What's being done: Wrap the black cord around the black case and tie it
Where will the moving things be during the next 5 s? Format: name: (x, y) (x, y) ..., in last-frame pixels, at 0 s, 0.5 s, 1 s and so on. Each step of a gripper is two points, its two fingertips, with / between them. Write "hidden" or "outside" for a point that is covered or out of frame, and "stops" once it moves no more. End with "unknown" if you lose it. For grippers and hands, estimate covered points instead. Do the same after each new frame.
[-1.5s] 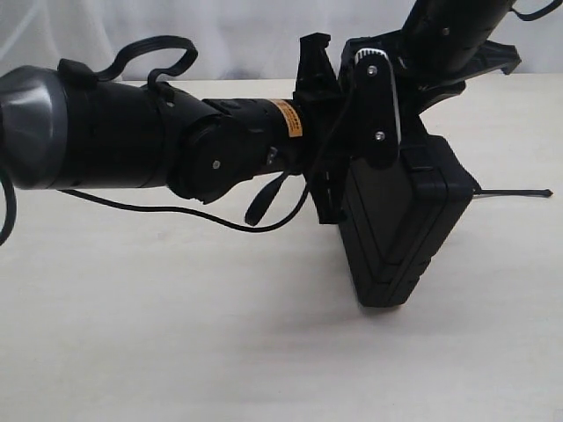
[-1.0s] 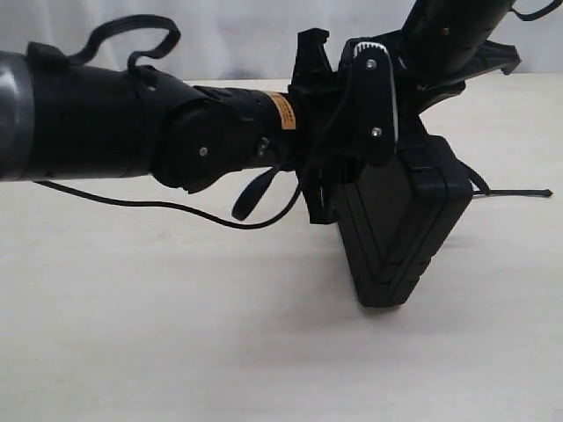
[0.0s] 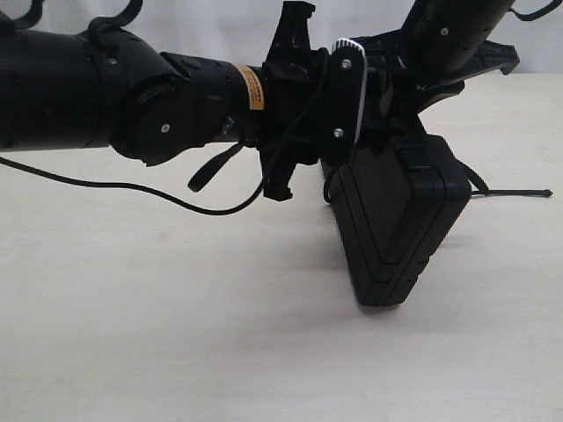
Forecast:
robot's left gripper: (338, 86)/(330, 136) (346, 118)/(344, 126) (359, 122)/(359, 125) (359, 124)/(359, 126) (370, 127)/(371, 134) (354, 101)/(359, 148) (235, 75)/(236, 75) outside outside stops

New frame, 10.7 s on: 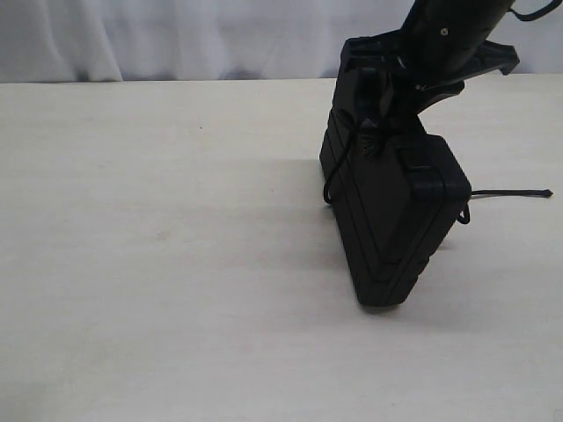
black case: (391, 200) (391, 200) (391, 200) (391, 199) (387, 193) (381, 193) (348, 190) (340, 212) (339, 234) stops
black cord: (424, 179) (424, 179) (424, 179) (423, 179) (421, 176) (418, 174) (403, 167) (389, 186) (378, 206) stops
robot's right gripper: (386, 112)/(408, 112) (386, 112)/(408, 112) (386, 112)/(408, 112) (386, 112)/(408, 112) (380, 104)/(402, 104) (380, 103)/(402, 104) (329, 108)/(349, 108) (249, 234)/(262, 232) (228, 221)/(270, 213) (284, 218)/(318, 188) (349, 229)/(360, 209)

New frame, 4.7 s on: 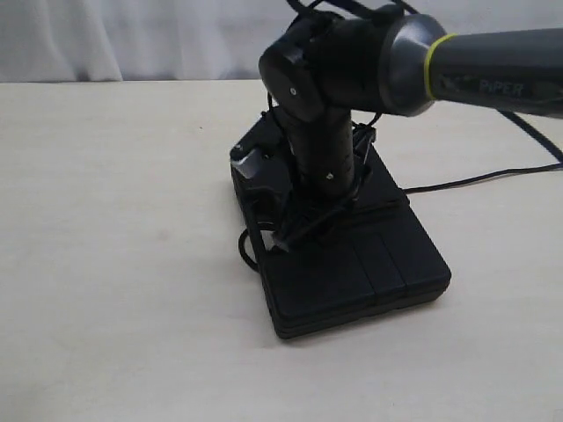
black cord: (378, 206) (378, 201) (377, 197) (376, 194) (375, 191) stops
robot's left gripper: outside outside outside outside outside outside outside outside outside outside (77, 75)/(77, 75)
robot's right gripper: (321, 239)/(347, 203) (354, 193)/(356, 190) (350, 152)/(352, 148) (360, 171)/(372, 147) (357, 177)/(384, 146) (389, 150)/(427, 142) (424, 124)/(461, 125) (420, 118)/(457, 121) (415, 116)/(452, 119) (412, 115)/(449, 119) (410, 116)/(446, 121)

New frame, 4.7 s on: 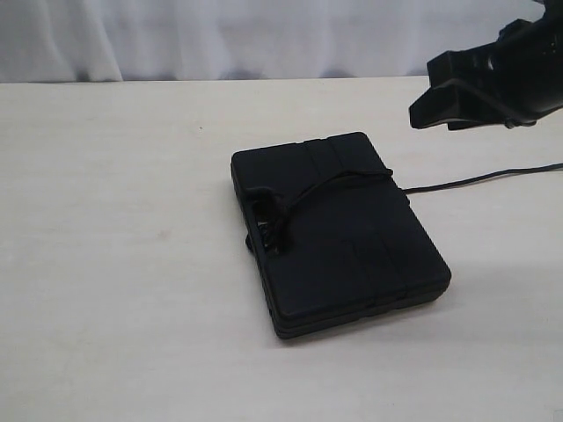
black cord: (374, 188) (374, 188) (374, 188) (374, 188) (374, 188) (372, 185) (371, 183) (371, 181) (372, 176) stops
robot's left gripper: outside (144, 103)/(152, 108) (189, 92)/(212, 102) (183, 117)/(205, 128) (335, 139)/(350, 173) (334, 151)/(346, 174) (340, 163)/(341, 164) (346, 150)/(346, 151) (358, 129)/(359, 129) (364, 129)/(365, 129) (355, 125)/(356, 125)
robot's right gripper: (412, 117)/(448, 121) (409, 116)/(446, 121) (408, 115)/(444, 120) (406, 116)/(443, 121) (406, 117)/(443, 122) (406, 117)/(442, 123) (406, 118)/(442, 123) (425, 132)/(462, 134) (377, 172)/(387, 175) (351, 161)/(353, 162) (379, 170)/(381, 172)

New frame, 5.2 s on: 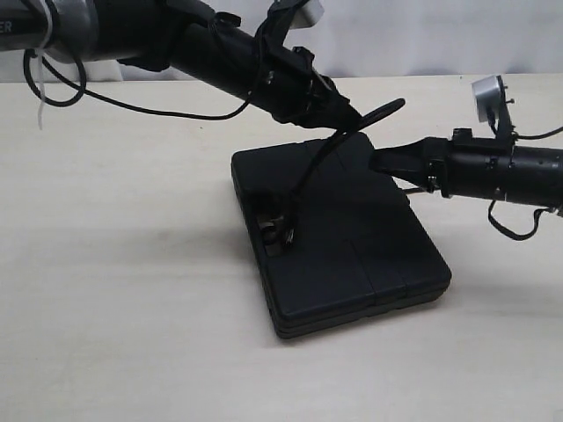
black cord: (371, 171) (371, 171) (370, 173) (369, 175) (365, 173) (364, 174) (363, 177) (362, 178) (360, 177) (357, 176) (350, 175)
robot's left gripper: (353, 124)/(354, 124) (352, 122)/(353, 123) (353, 124)/(354, 124) (353, 125)/(354, 125) (337, 123)/(338, 123) (329, 116)/(330, 116) (328, 136)/(328, 137) stops
robot's right gripper: (370, 164)/(371, 165) (334, 171)/(334, 171) (329, 145)/(330, 145) (345, 161)/(347, 161) (336, 159)/(348, 159) (423, 167)/(450, 169) (518, 176)/(544, 192) (504, 165)/(521, 187) (482, 163)/(498, 184) (473, 175)/(474, 176) (430, 164)/(432, 165)

